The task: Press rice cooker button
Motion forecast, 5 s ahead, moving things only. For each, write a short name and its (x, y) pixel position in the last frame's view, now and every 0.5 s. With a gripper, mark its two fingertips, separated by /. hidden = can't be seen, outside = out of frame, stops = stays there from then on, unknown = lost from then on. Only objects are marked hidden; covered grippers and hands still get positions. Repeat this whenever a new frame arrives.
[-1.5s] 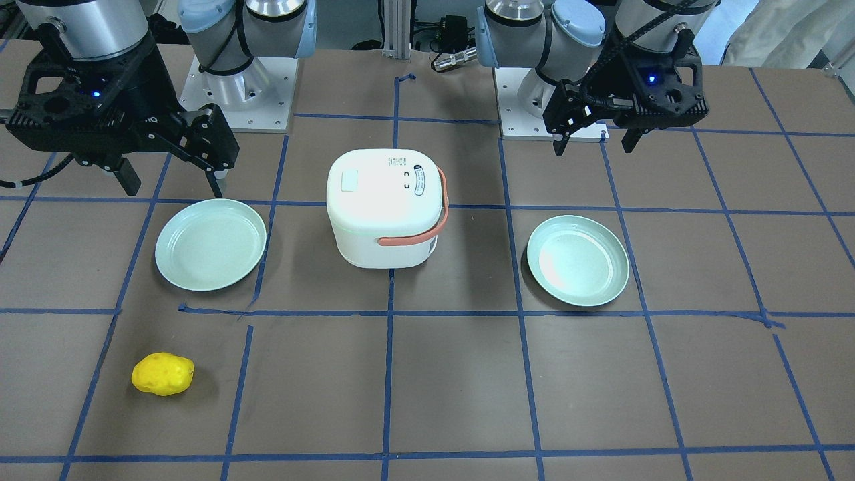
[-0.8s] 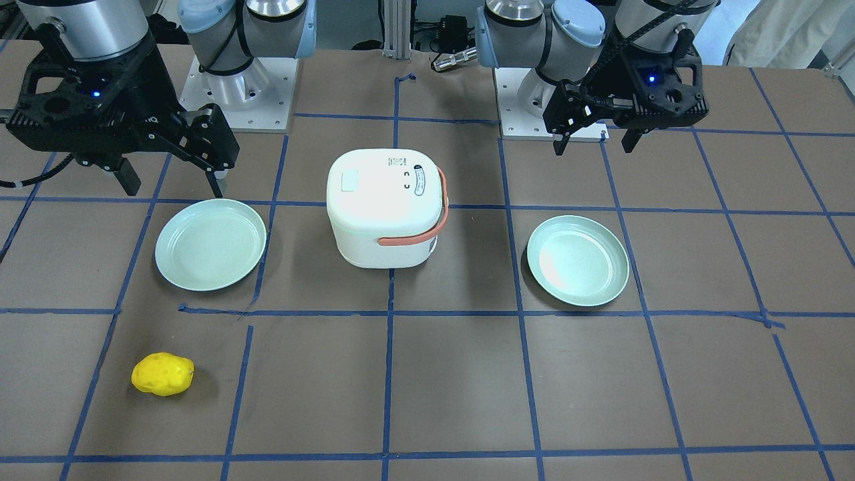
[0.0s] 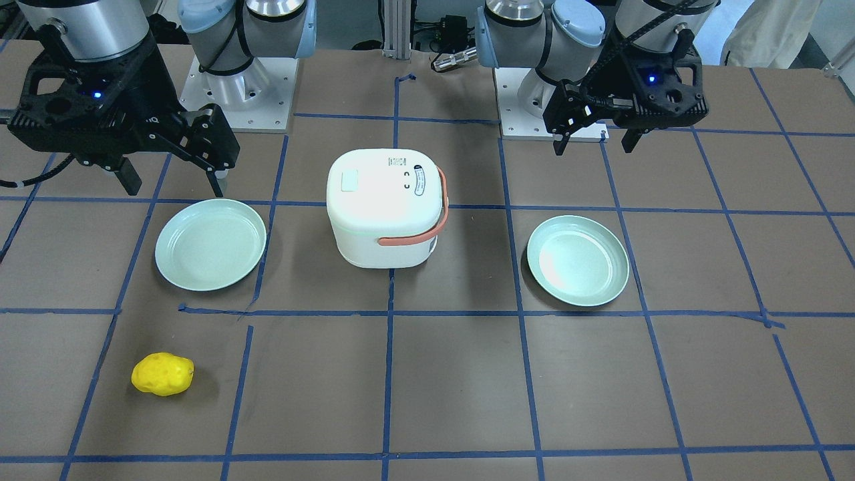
white rice cooker lid: (385, 188) (385, 188) (385, 188) (385, 188) (385, 188) (385, 188) (385, 188) (385, 188) (385, 187) (386, 182) (396, 171)
robot's right gripper: (212, 189)/(132, 186) (217, 181)/(138, 178) (259, 170)/(191, 170) (301, 163)/(295, 163) (333, 171)/(333, 171) (339, 176)/(339, 176) (342, 179)/(342, 179) (343, 180)/(343, 180) (343, 180)/(343, 180) (353, 178)/(323, 180) (314, 180)/(246, 179)

